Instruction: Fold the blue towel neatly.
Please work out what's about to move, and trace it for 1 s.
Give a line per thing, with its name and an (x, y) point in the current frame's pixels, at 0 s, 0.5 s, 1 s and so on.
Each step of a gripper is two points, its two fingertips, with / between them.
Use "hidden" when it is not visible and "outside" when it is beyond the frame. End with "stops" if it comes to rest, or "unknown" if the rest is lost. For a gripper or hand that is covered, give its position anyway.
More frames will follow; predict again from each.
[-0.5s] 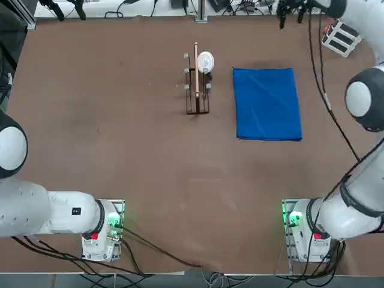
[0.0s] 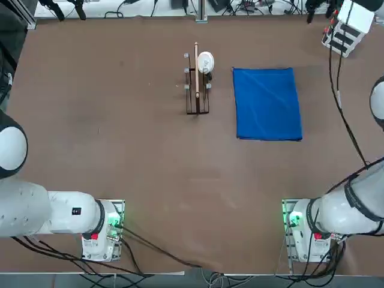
right gripper: (309, 23)/(328, 17) (328, 17)/(347, 15) (329, 13)/(350, 12)

